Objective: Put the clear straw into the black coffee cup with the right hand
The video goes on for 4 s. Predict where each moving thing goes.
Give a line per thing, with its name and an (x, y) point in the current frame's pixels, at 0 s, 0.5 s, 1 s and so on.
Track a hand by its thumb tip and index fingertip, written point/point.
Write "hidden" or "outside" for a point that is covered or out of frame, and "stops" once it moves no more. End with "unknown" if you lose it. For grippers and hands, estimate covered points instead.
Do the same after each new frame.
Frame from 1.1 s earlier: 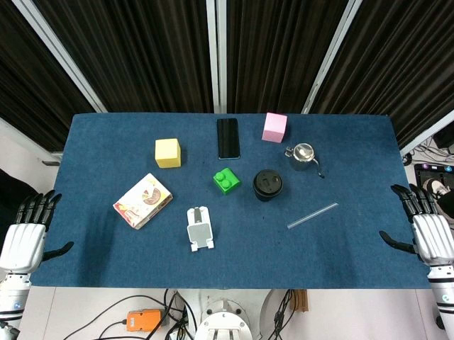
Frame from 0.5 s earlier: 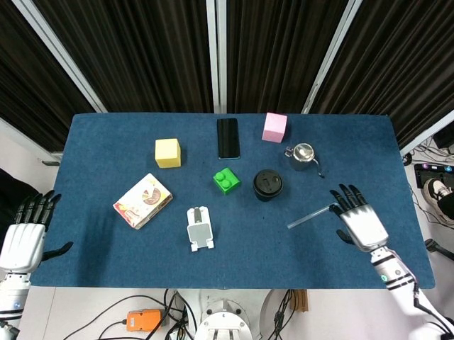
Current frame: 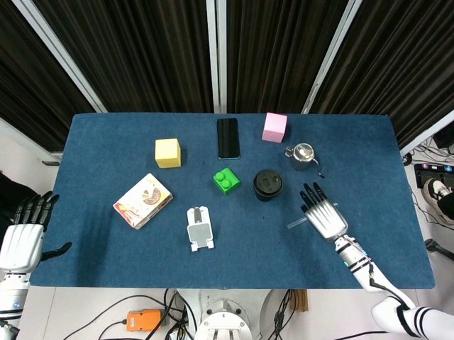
clear straw: (313, 215) (313, 215) (313, 214) (312, 200) (293, 169) (273, 170) (273, 173) (277, 175) (278, 178)
right robot hand: (312, 222)/(302, 208) (308, 218)/(298, 208) (308, 216)/(299, 208) (305, 203)/(304, 197) (291, 173)/(289, 164) (273, 175)/(271, 165) (272, 175)/(270, 164) (278, 174)/(273, 152) (311, 171)/(311, 138)

